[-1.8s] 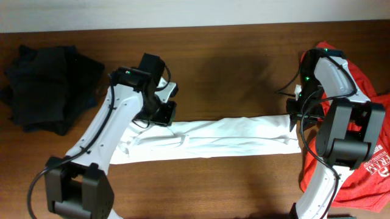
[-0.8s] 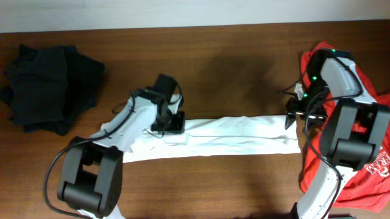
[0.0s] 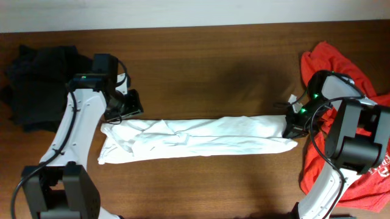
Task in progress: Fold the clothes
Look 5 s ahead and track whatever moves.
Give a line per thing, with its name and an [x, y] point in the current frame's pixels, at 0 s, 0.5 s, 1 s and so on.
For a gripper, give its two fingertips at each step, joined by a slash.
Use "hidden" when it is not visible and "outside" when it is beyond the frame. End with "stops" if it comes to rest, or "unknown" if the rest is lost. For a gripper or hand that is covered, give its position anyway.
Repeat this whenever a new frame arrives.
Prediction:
white shirt: [199, 139] [193, 136] [183, 138] stops
robot's left gripper: [130, 115]/[143, 111] [117, 116]/[130, 111] [117, 116]/[130, 111] [117, 118]/[130, 112] [118, 134]/[134, 128] stops
robot's right gripper: [285, 139]/[285, 139] [265, 121]/[265, 121] [215, 133]/[217, 133] [202, 138]/[210, 135] [208, 134]/[221, 130] [205, 141]/[206, 141] [209, 141]/[212, 140] [203, 152]/[217, 146] [210, 150]/[211, 150] [206, 140]/[213, 137] [194, 142]/[204, 138]

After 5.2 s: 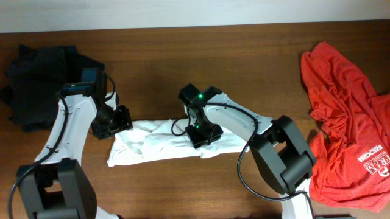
white shirt: [180, 139] [180, 139] [174, 137] [143, 126] [159, 129] [164, 130] [163, 130] [167, 135] [175, 140] [176, 139] [166, 123]
robot's left gripper: [116, 136]/[132, 130] [100, 139]/[123, 134] [124, 145]/[129, 144] [97, 127]/[98, 126] [152, 110]/[153, 110] [171, 124]/[180, 126] [122, 91]/[138, 89] [135, 123]/[149, 122] [143, 149]/[157, 143] [153, 104]/[172, 114] [181, 122]/[181, 123]
robot's right gripper: [195, 148]/[206, 144] [212, 127]/[234, 122] [219, 124]/[241, 120] [257, 110]/[280, 110] [261, 110]/[284, 110] [261, 110]/[284, 111] [209, 118]/[226, 114] [167, 154]/[182, 148] [210, 120]/[227, 113] [243, 108]/[263, 106] [243, 108]/[263, 107]

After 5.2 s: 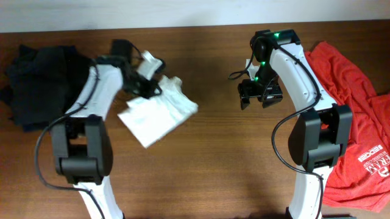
white shirt: [158, 113] [78, 80] [46, 85] [39, 90] stops
robot's left gripper: [165, 96]/[165, 97] [64, 57]/[66, 57] [26, 68]/[27, 68] outside/[10, 49] [112, 89]/[141, 84] [105, 120]/[138, 118] [96, 148]/[132, 148] stops
robot's right gripper: [243, 108]/[263, 107] [243, 109]/[263, 107] [243, 109]/[263, 108] [243, 109]/[264, 108] [254, 105]/[280, 111] [262, 127]/[289, 131] [270, 138]/[299, 139] [270, 124]/[299, 121] [270, 133]/[303, 124] [267, 136]/[299, 129] [267, 136]/[299, 129]

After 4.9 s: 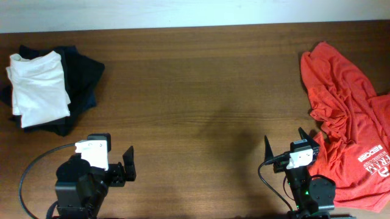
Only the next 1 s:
robot's left gripper: [96, 149]/[132, 149] [99, 153]/[134, 153] [104, 139]/[137, 139]

